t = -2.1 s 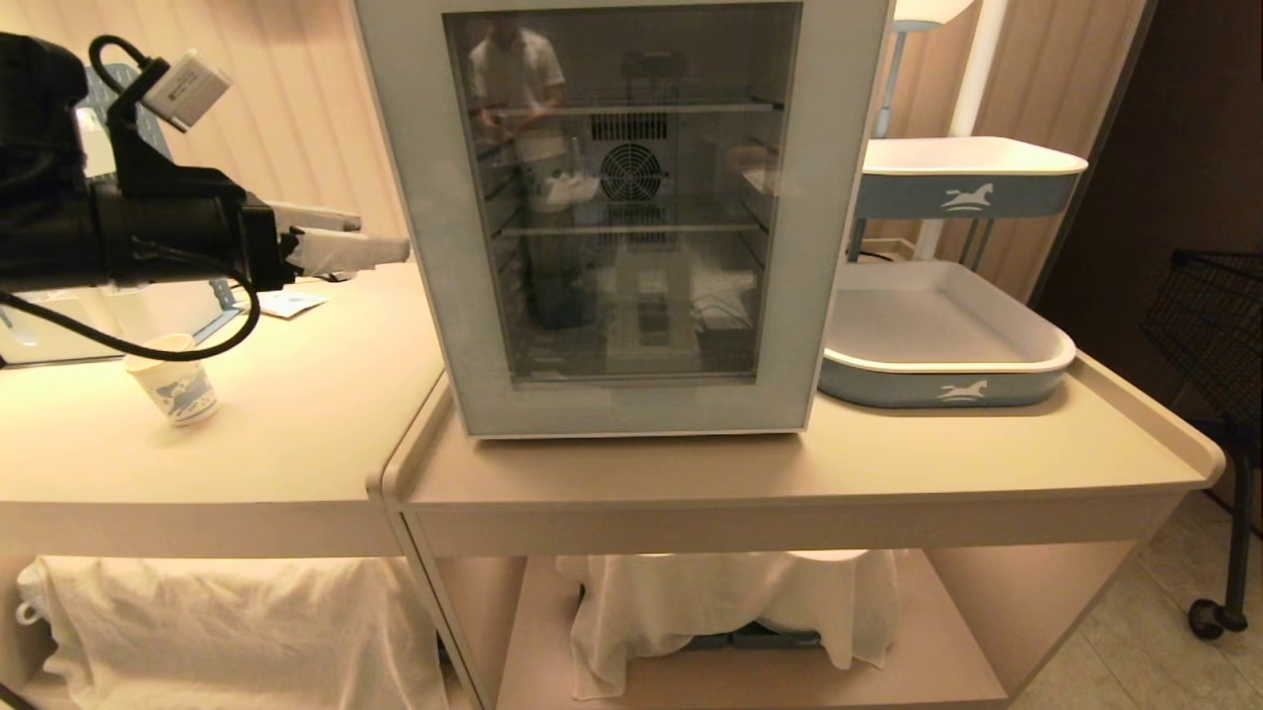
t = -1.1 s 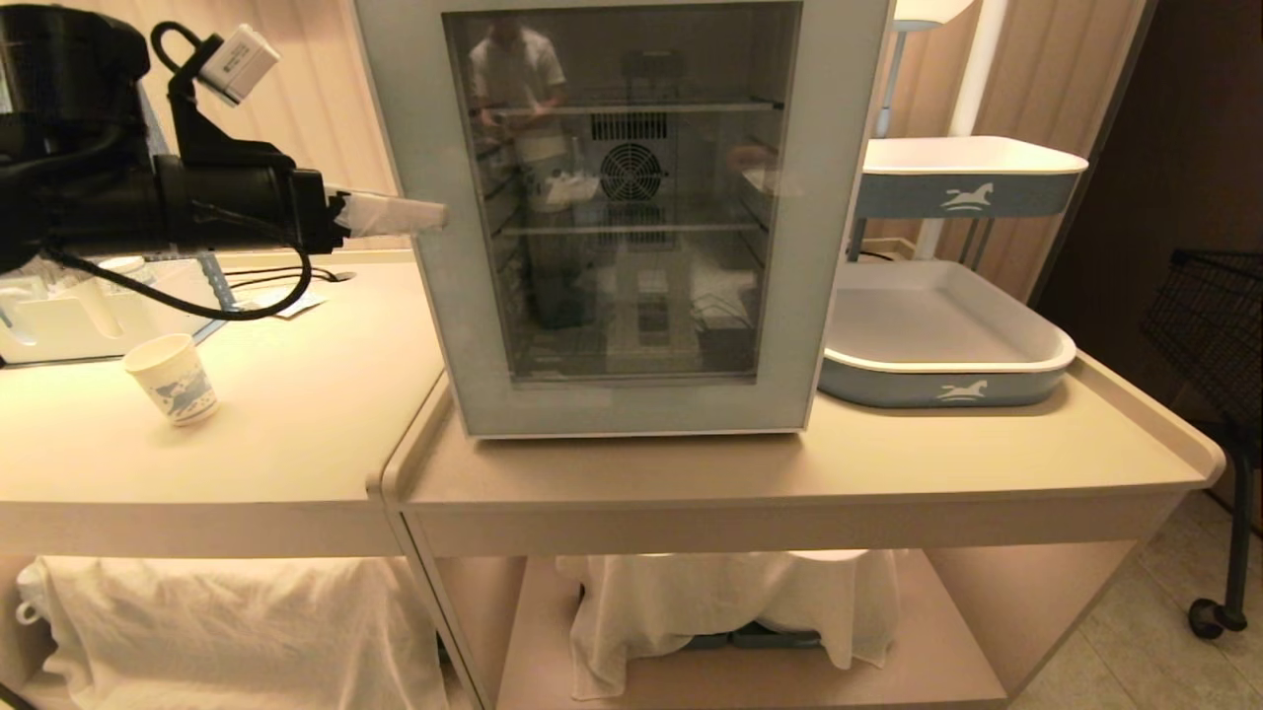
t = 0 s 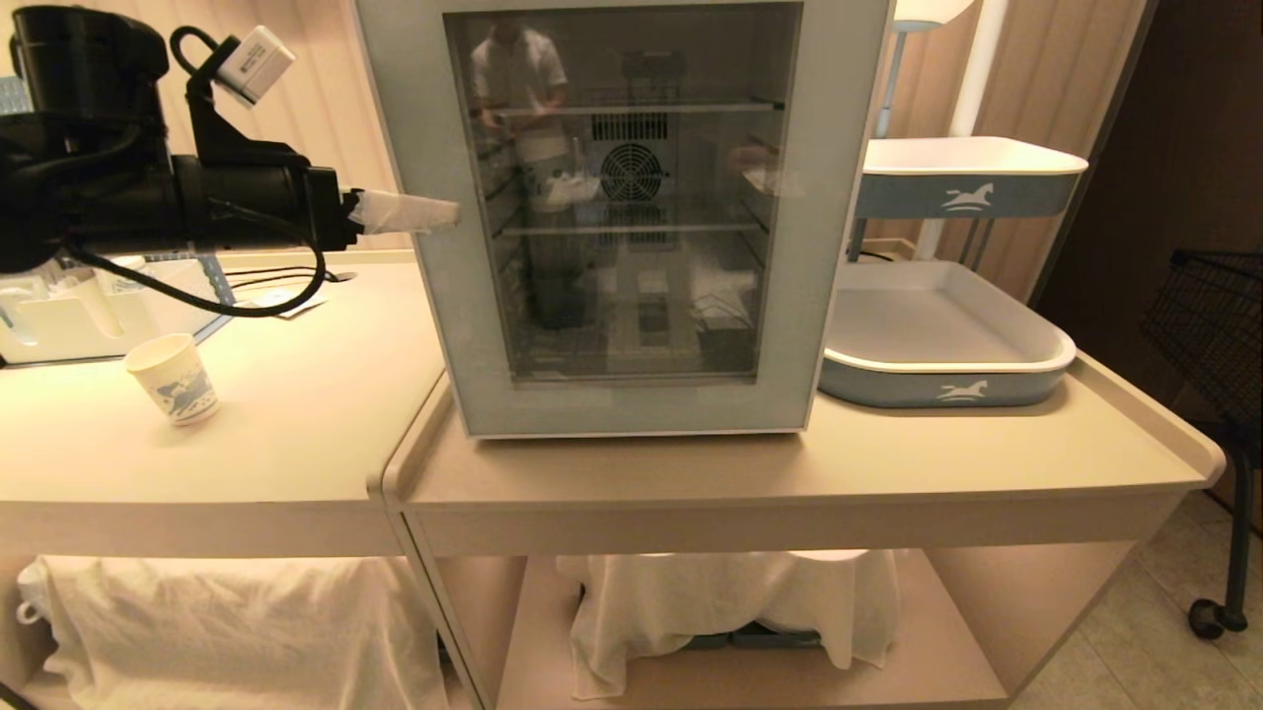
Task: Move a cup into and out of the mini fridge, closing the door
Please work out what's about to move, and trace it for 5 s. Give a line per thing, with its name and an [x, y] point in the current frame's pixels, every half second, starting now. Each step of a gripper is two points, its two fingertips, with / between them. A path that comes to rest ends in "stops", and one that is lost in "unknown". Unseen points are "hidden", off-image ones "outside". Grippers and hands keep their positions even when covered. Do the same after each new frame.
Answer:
glass mini fridge door: [628, 205] [628, 205] [629, 205] [629, 205] [624, 210] [611, 216] [592, 227] stops
robot's left gripper: [412, 193]/[460, 200] [420, 189]/[467, 192] [432, 183]/[480, 185] [428, 185]/[476, 188] [417, 203]/[463, 205] [390, 206]/[434, 205] [308, 254]/[338, 251] [226, 274]/[267, 275] [264, 235]/[268, 235] [334, 227]/[338, 228] [416, 230]/[420, 231]

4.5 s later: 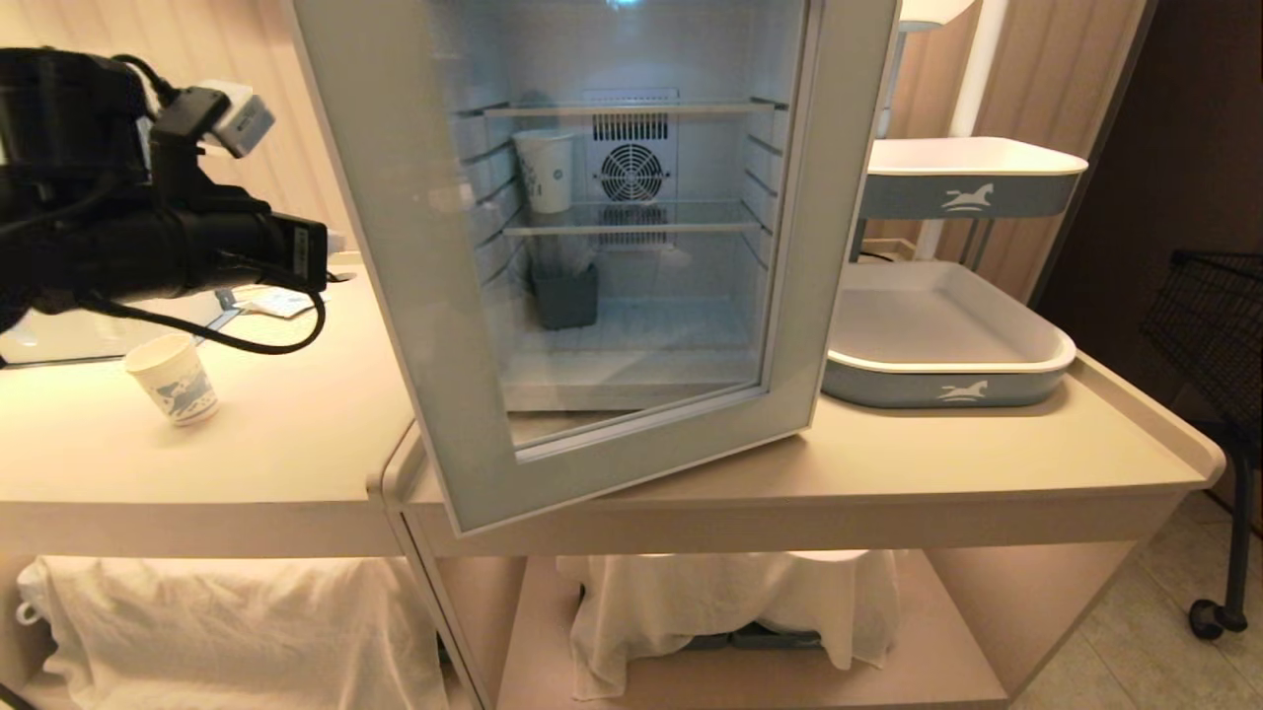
glass mini fridge door: [590, 229] [590, 229] [588, 235] [582, 244] [596, 272] [959, 317] [1044, 325] [1048, 307] stops
robot's left gripper: [340, 229]/[344, 230] [421, 231]/[424, 231] [457, 223]/[461, 224] [446, 197]/[449, 197] [512, 187]/[516, 187] [758, 172]/[766, 173] [669, 253]/[675, 254] [484, 290]/[489, 291] [181, 520]/[186, 522] outside outside

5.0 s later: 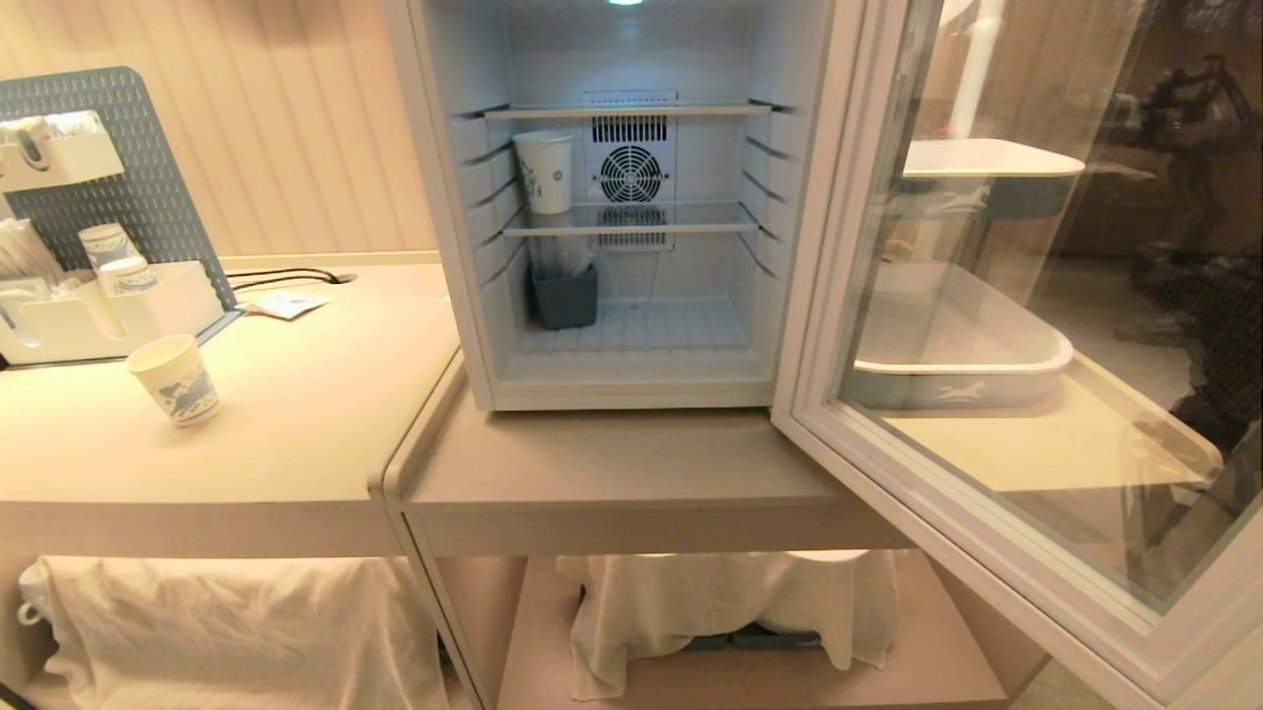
glass mini fridge door: [1048, 298] [1048, 298] [1048, 298] [1039, 287] [1020, 270] [1055, 269] [1097, 256] [1134, 248] [1169, 256] [1202, 283] [1225, 314]
white paper cup with blue print: [174, 379] [174, 379] [174, 379] [198, 364] [221, 349] [253, 347] [324, 347] [393, 346] [465, 344] [537, 343] [610, 341]

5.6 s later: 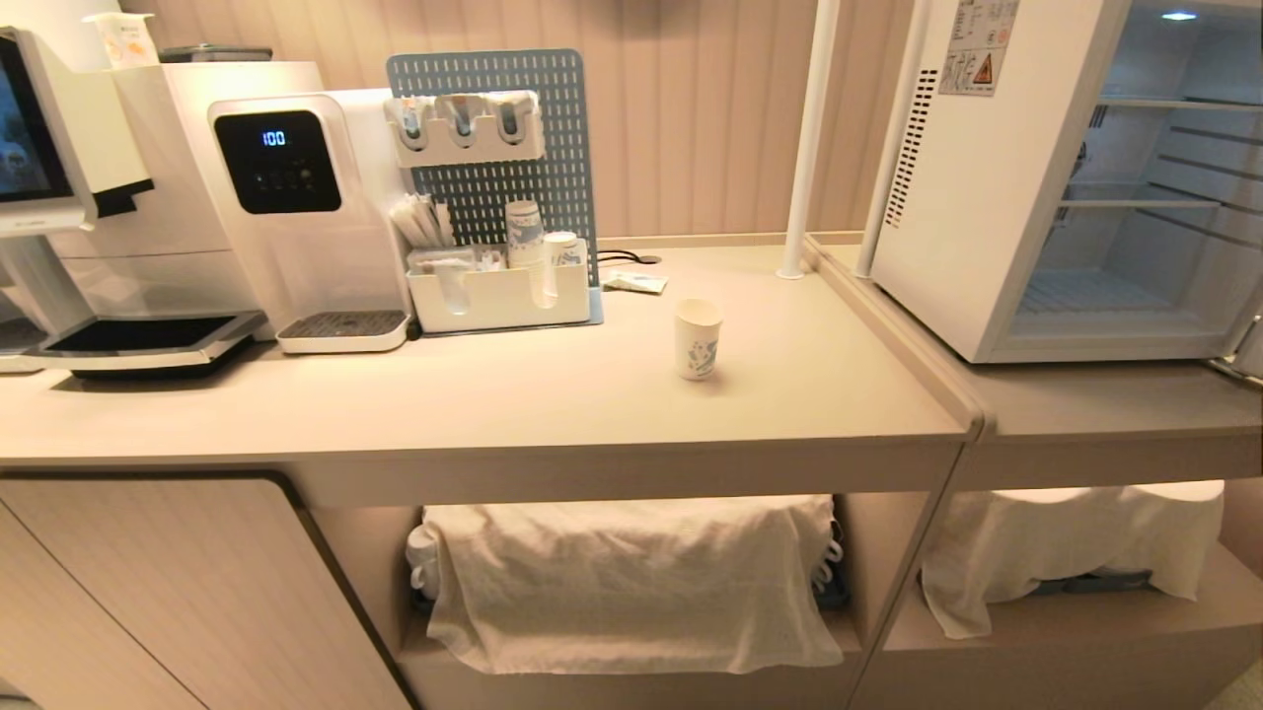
white paper cup with blue print: [697, 339] [769, 337] [797, 341] [806, 352] [815, 363] [823, 373] [823, 373] [817, 369] [795, 352] stops
robot's right gripper: outside outside outside outside outside [1247, 372]/[1250, 372] [934, 472]/[937, 472] [824, 413]/[843, 413] [810, 407]/[867, 399] [826, 411]/[898, 393] [838, 367]/[920, 353]

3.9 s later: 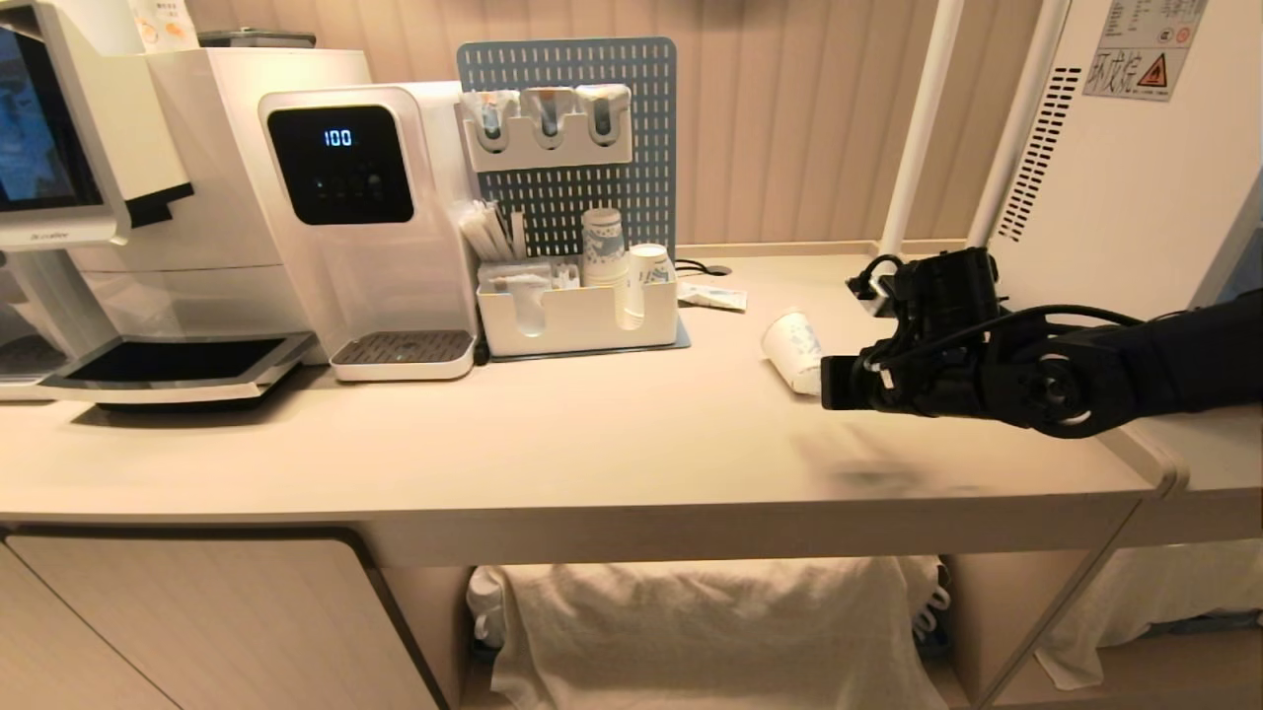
white paper cup with blue print: [795, 353] [794, 350] [792, 347] [796, 345] [827, 343] [805, 343] [810, 343] [809, 343] [814, 343] [809, 345] [819, 342]
robot's right gripper: [802, 390]/[852, 387] [825, 418]/[894, 400] [834, 373]/[914, 358] [826, 346]/[907, 337] [802, 357]/[879, 347] [799, 360]/[875, 353] [794, 359]/[870, 351] [792, 349]/[867, 342] [788, 351]/[861, 345] [786, 359]/[858, 354] [799, 354]/[848, 350]

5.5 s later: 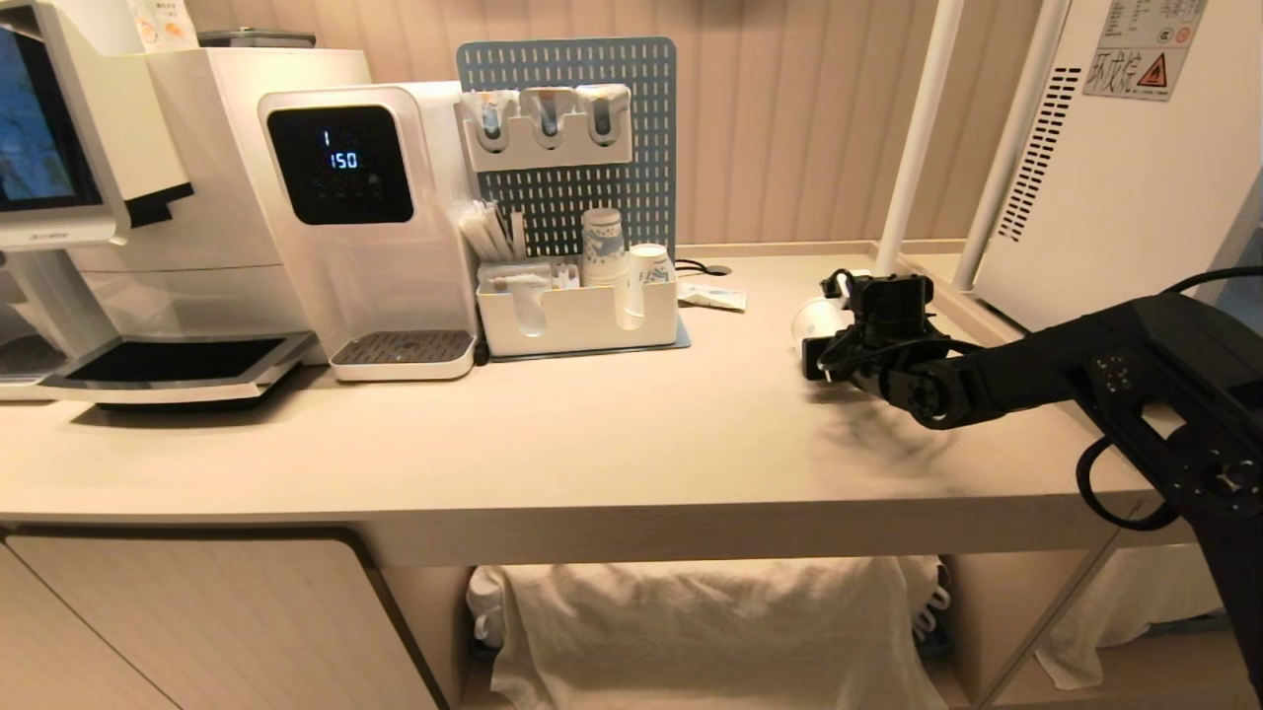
white paper cup with blue print: [823, 335] [894, 306] [1102, 261] [1249, 266] hidden [1247, 704] hidden hidden hidden hidden hidden
robot's right gripper: [807, 351]/[845, 346] [816, 327]/[857, 322] [958, 258]/[1018, 250] outside outside outside stops

